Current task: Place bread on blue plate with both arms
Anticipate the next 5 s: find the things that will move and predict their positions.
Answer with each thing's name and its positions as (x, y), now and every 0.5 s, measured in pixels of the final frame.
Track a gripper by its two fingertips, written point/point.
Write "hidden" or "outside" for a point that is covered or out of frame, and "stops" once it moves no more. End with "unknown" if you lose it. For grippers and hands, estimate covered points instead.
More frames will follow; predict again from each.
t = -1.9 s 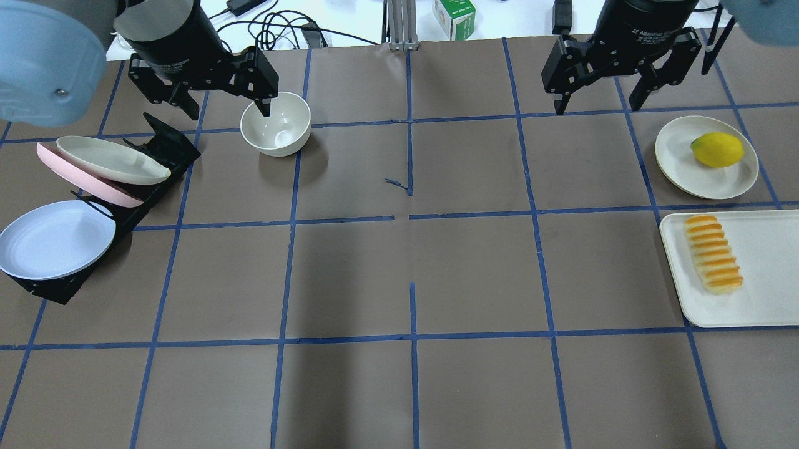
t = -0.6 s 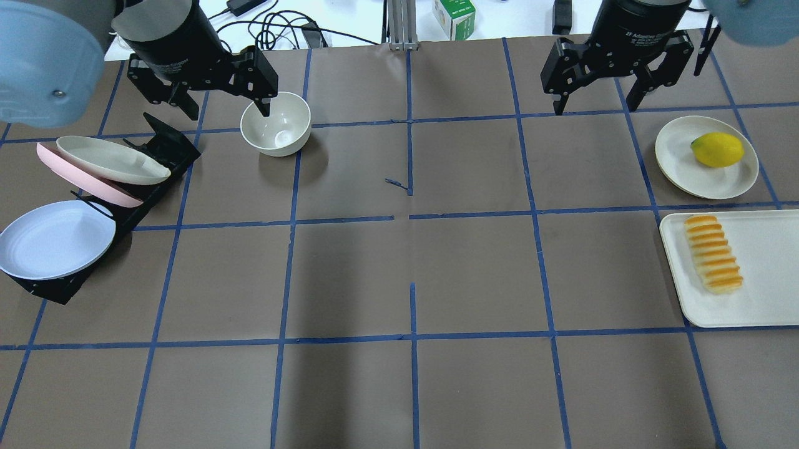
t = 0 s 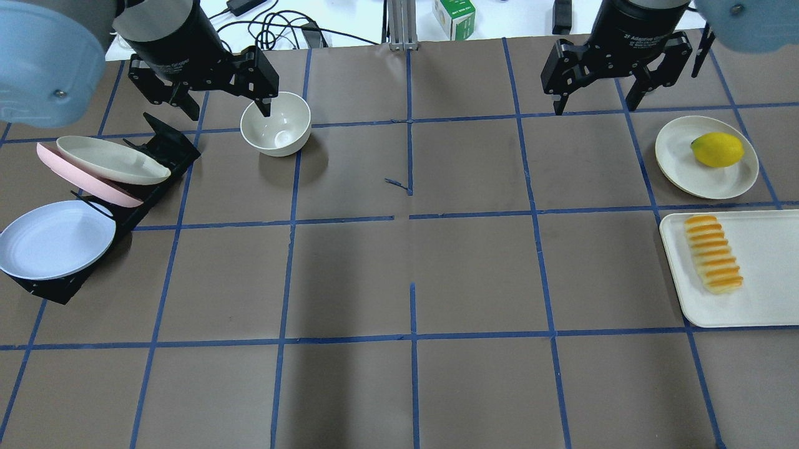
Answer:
robot's left gripper: (201, 115)/(266, 111) (201, 115)/(266, 111) (201, 115)/(266, 111) (200, 114)/(265, 110) (200, 114)/(265, 111) (202, 117)/(266, 113) (190, 113)/(254, 106) (95, 109)/(159, 96) outside/(34, 128) outside/(7, 186) outside/(23, 236)
robot's right gripper: (559, 110)/(626, 107) (558, 109)/(625, 107) (557, 104)/(624, 102) (552, 102)/(619, 102) (554, 101)/(621, 101) (553, 101)/(621, 101) (561, 110)/(628, 108) (646, 151)/(710, 151) (693, 195)/(746, 190) (692, 228)/(738, 224) (692, 248)/(736, 243)

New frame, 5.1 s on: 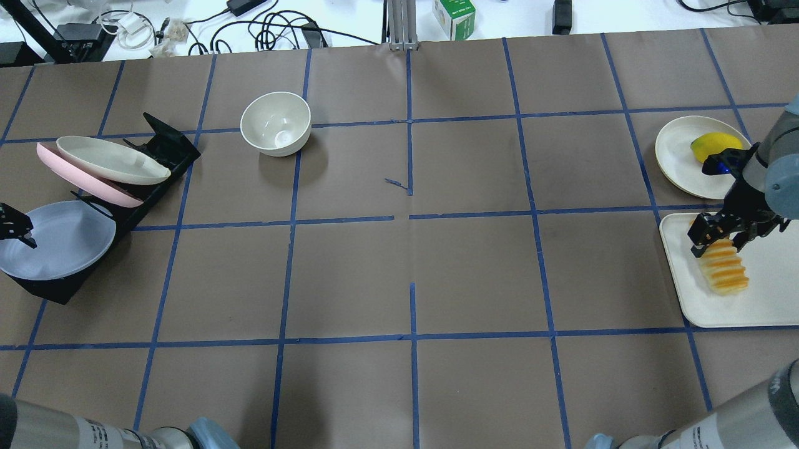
blue plate: (55, 239) (55, 239) (55, 243) (54, 238) (42, 234) (24, 225) (69, 204) (177, 167) (273, 166) (346, 189) (386, 199)
striped bread roll: (718, 256) (720, 255) (725, 249) (727, 243) (724, 230) (702, 202) (672, 190) (650, 187) (623, 182) (591, 181) (537, 194)
robot's left gripper: outside/(28, 245) outside/(19, 258) (1, 266)/(1, 266) outside outside outside outside (106, 181)/(106, 181) (219, 182)/(219, 182) (299, 206)/(299, 206) (343, 217)/(343, 217)
robot's right gripper: (695, 251)/(735, 247) (710, 250)/(717, 249) (717, 244)/(722, 243) (718, 238)/(724, 238) (713, 220)/(719, 218) (696, 189)/(702, 187) (661, 179)/(668, 178) (638, 174)/(645, 173) (609, 169)/(616, 168) (581, 165)/(588, 164) (525, 178)/(532, 177)

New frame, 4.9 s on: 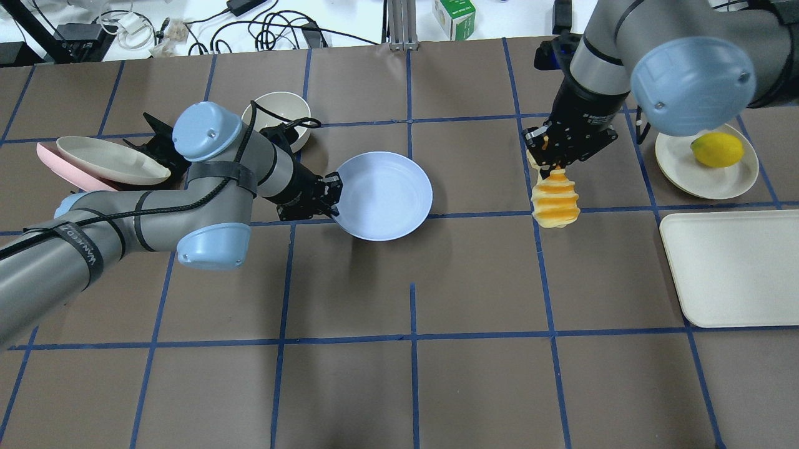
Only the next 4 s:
blue plate: (381, 196) (400, 206) stops
striped bread roll: (553, 192) (496, 199) (466, 203) (440, 206) (421, 207) (413, 209) stops
robot's left gripper: (335, 213)/(335, 213) (356, 222)/(356, 222) (359, 214)/(363, 211) (335, 201)/(371, 180) (302, 171)/(349, 147) (238, 174)/(300, 155) (176, 156)/(242, 148) (189, 144)/(252, 138) (194, 143)/(257, 137)
robot's right gripper: (543, 176)/(549, 175) (488, 182)/(494, 182) (443, 189)/(448, 189) (433, 191)/(438, 191) (419, 191)/(425, 192) (402, 198)/(421, 203) (395, 170)/(439, 183) (468, 136)/(521, 142) (534, 137)/(600, 137)

